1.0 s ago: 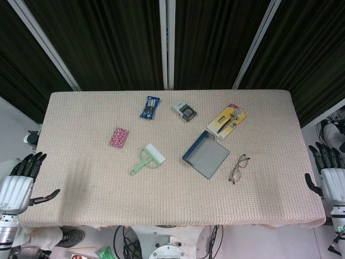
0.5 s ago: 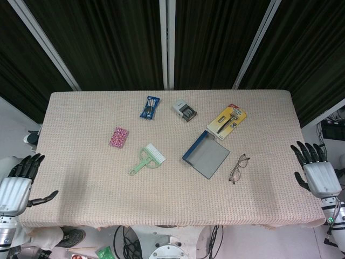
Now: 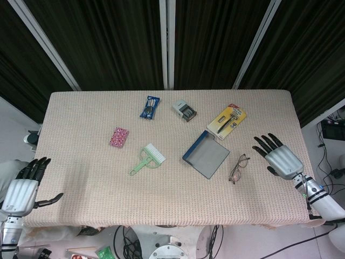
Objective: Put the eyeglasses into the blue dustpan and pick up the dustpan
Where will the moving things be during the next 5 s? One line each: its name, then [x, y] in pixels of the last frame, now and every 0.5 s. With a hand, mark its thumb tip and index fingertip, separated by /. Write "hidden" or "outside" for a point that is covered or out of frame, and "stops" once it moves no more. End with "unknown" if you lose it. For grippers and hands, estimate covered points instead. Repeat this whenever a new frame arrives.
thin-framed eyeglasses: [239, 169] [239, 169] [239, 169] [239, 169] [238, 169] [237, 169] [235, 169] [213, 160] [203, 155] [201, 153] [199, 150]
left robot hand: [63, 194]/[51, 159] [64, 194]/[52, 159] [62, 194]/[51, 160] [61, 195]/[49, 160] [60, 195]/[48, 160] [59, 195]/[47, 161] [58, 196]/[46, 161] [56, 196]/[44, 162] [52, 198]/[39, 163] stops
right robot hand: [268, 167]/[253, 147] [252, 170]/[239, 155] [244, 170]/[233, 158] [240, 169]/[232, 159] [237, 168]/[233, 163] [235, 167]/[233, 165] [234, 167]/[232, 165] [215, 159]/[213, 157] [202, 153]/[201, 151] [201, 151]/[200, 149] [202, 150]/[198, 144]

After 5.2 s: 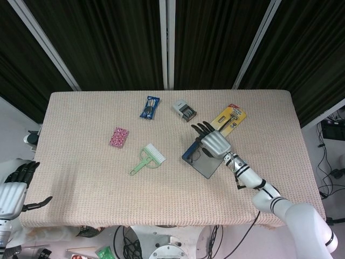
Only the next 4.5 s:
thin-framed eyeglasses: [198, 149] [198, 149] [198, 149] [197, 148] [195, 147] [196, 149] [205, 156] [209, 161] [205, 162] hidden
blue and grey dustpan-like case: [205, 154] [205, 154] [205, 154] [204, 153] [201, 151] [199, 151] [205, 156] [208, 160] [203, 159] [202, 158]
right robot hand: [203, 149]/[197, 142] [212, 157]/[196, 138] [223, 167]/[204, 147] [219, 166]/[202, 147] [213, 163]/[203, 153] [208, 159]/[205, 156] [214, 161]/[213, 158] [217, 162]/[210, 151] [209, 161]/[196, 138] [208, 160]/[192, 138]

